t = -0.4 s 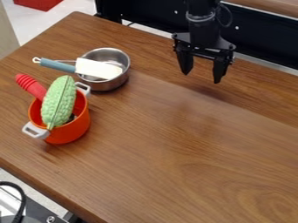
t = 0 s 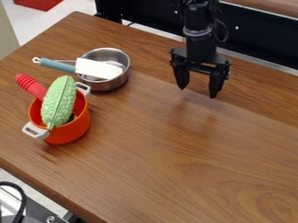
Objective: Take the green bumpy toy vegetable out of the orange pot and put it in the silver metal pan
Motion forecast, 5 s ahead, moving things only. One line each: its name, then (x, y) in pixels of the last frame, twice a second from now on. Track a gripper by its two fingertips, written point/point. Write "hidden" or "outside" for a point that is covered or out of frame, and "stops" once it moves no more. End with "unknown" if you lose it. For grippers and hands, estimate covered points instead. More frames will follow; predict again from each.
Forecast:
green bumpy toy vegetable: (59, 101) (59, 101) (59, 101) (59, 101) (59, 101) (59, 101) (61, 103) (62, 95) (68, 78) (83, 65) (100, 62)
black robot gripper: (182, 89)/(212, 98) (128, 83)/(161, 90) (74, 77)/(109, 83) (44, 80)/(80, 86) (31, 84)/(68, 90) (35, 106)/(72, 114) (44, 113)/(77, 121) (45, 104)/(78, 110) (51, 88)/(85, 91) (67, 76)/(100, 75) (85, 73)/(116, 71)

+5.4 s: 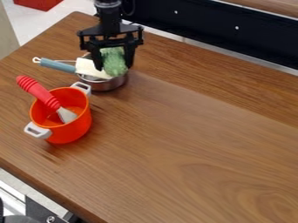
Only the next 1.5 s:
black robot gripper: (99, 70)/(129, 68) (98, 67)/(132, 64) (90, 68)/(125, 66) (94, 72)/(129, 73)

